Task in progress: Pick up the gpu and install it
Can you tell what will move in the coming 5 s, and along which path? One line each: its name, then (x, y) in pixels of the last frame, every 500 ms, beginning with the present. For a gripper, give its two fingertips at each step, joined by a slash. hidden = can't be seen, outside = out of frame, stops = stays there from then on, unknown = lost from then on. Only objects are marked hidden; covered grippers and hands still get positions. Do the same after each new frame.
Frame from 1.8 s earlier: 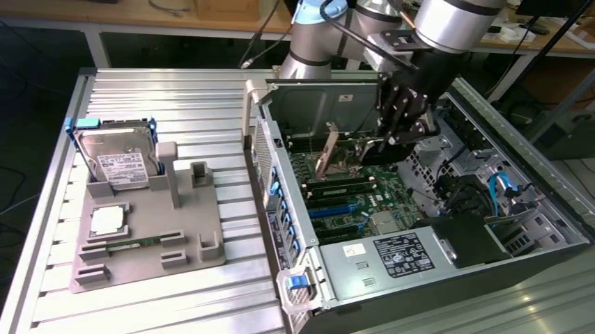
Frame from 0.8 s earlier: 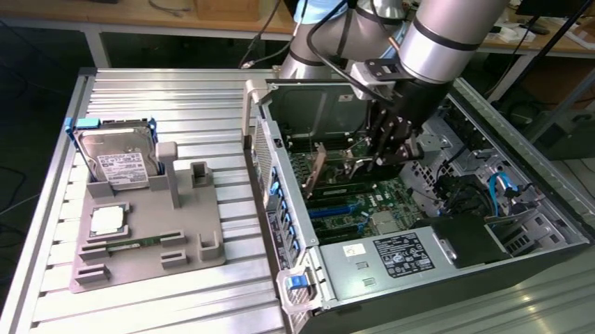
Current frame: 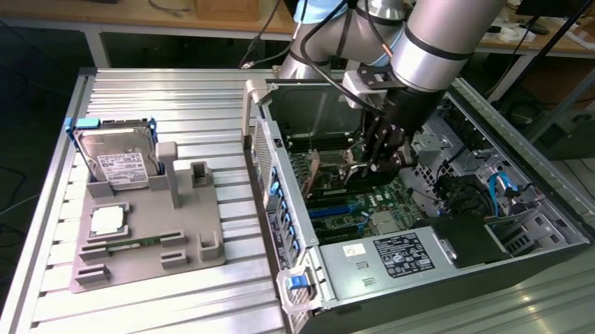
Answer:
graphics card: (351, 178) (349, 182) (346, 186) (344, 189) (343, 191) (341, 192) (340, 193) stops
gripper: (365, 164)/(369, 172) (362, 168)/(366, 176) (360, 172)/(364, 181) (358, 177)/(362, 185) (354, 178)/(358, 187) (354, 179)/(357, 188) (351, 181)/(354, 189) stops

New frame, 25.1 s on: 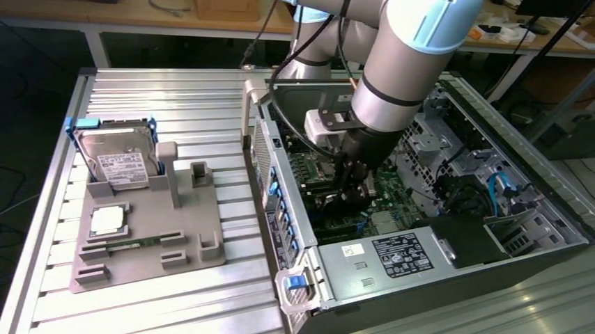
gripper: (337, 187)/(342, 199) (339, 183)/(344, 195) (340, 184)/(343, 193) (341, 188)/(341, 189) (341, 188)/(341, 189) (341, 188)/(341, 189) (341, 188)/(341, 189) (335, 189)/(335, 189) (329, 190)/(329, 190) (323, 191)/(323, 191) (317, 192)/(317, 192)

